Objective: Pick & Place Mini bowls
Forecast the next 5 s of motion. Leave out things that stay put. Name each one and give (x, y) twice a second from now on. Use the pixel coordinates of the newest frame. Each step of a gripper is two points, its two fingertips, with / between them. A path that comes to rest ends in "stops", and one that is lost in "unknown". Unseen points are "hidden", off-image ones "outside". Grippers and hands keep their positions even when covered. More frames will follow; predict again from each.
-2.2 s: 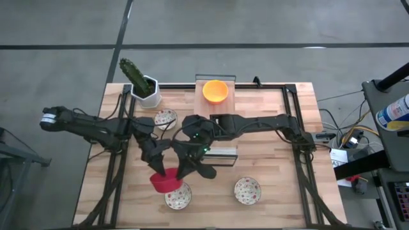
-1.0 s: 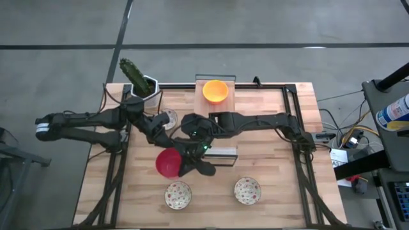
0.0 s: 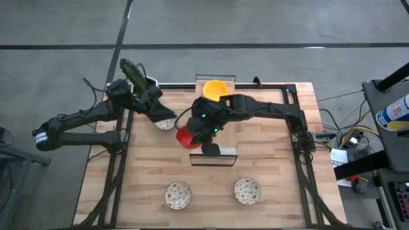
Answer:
red bowl: (190, 136) (202, 98) (210, 83) (212, 84) (213, 86) stops
robot's left gripper: (174, 115)/(172, 112) (169, 108)/(165, 106) (169, 107)/(165, 106) (169, 107)/(165, 106) (169, 106)/(165, 105) (169, 106)/(165, 105) (169, 106)/(165, 105) (169, 106)/(166, 105) (173, 113)/(171, 113) (174, 114)/(174, 115) (171, 123)/(173, 124)
robot's right gripper: (191, 144)/(191, 144) (201, 107)/(201, 107) (207, 88)/(207, 88) (207, 90)/(207, 90) (209, 92)/(209, 92) (207, 93)/(207, 93) (207, 97)/(209, 94) (203, 94)/(207, 87) (200, 85)/(203, 80) (202, 83)/(205, 79) (202, 82)/(205, 78)

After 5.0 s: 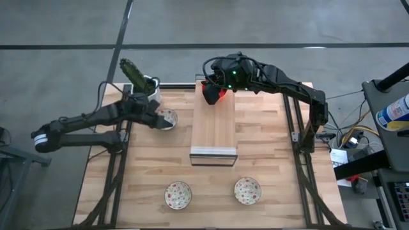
robot's left gripper: (171, 123)/(173, 124) (167, 120)/(169, 120) (164, 122)/(167, 122) (163, 118)/(165, 118) (161, 115)/(164, 115) (159, 111)/(161, 110) (152, 121)/(155, 120) (152, 122)/(156, 122) (154, 122)/(158, 122) (157, 121)/(161, 121) (159, 121)/(159, 121)

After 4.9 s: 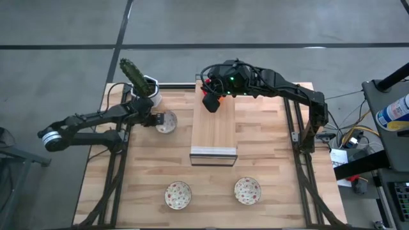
green floral bowl: (166, 122) (168, 123) (169, 118) (171, 112) (173, 112) (176, 107) (181, 108) (189, 107) (196, 114) (204, 121) (209, 128)
robot's left gripper: (159, 121)/(159, 121) (162, 122)/(162, 122) (165, 118)/(165, 118) (166, 113)/(166, 113) (168, 112)/(168, 112) (171, 108)/(171, 108) (177, 108)/(177, 108) (184, 107)/(185, 107) (193, 111)/(193, 111) (200, 118)/(200, 118) (203, 121)/(203, 121)
robot's right gripper: (201, 88)/(203, 86) (201, 88)/(203, 86) (201, 88)/(203, 86) (200, 86)/(201, 84) (198, 83)/(200, 81) (200, 76)/(201, 74) (201, 77)/(202, 74) (216, 69)/(218, 67) (225, 72)/(226, 70) (229, 71)/(230, 69) (240, 67)/(241, 65)

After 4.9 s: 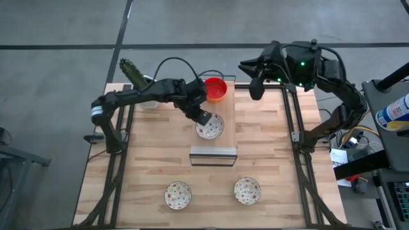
robot's left gripper: (203, 120)/(203, 120) (203, 123)/(203, 123) (204, 125)/(205, 125) (207, 121)/(208, 122) (206, 123)/(209, 124) (205, 123)/(208, 125) (200, 124)/(203, 126) (199, 118)/(202, 120) (198, 109)/(200, 112) (192, 117)/(194, 119) (189, 113)/(191, 116)
robot's right gripper: (238, 66)/(240, 64) (239, 70)/(240, 68) (238, 70)/(240, 68) (237, 73)/(238, 71) (236, 75)/(238, 72) (237, 75)/(238, 73) (237, 76)/(239, 74) (239, 78)/(240, 75) (242, 85)/(244, 83) (259, 108)/(260, 106) (262, 140)/(266, 135)

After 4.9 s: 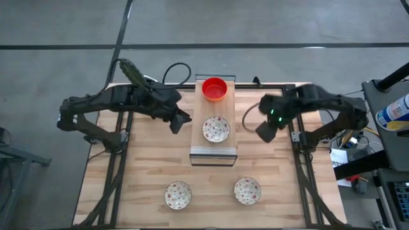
white floral bowl: (247, 190) (247, 190) (247, 190) (248, 191) (249, 191) (251, 192) (251, 194) (240, 178) (228, 158) (219, 139) (215, 126)
robot's right gripper: (262, 134)/(265, 130) (252, 163)/(254, 157) (251, 173)/(254, 167) (252, 179)/(254, 174) (253, 185)/(255, 180) (256, 187)/(256, 185) (258, 190)/(258, 189) (246, 171)/(246, 171) (236, 152)/(236, 152) (227, 134)/(227, 134) (225, 121)/(225, 121)

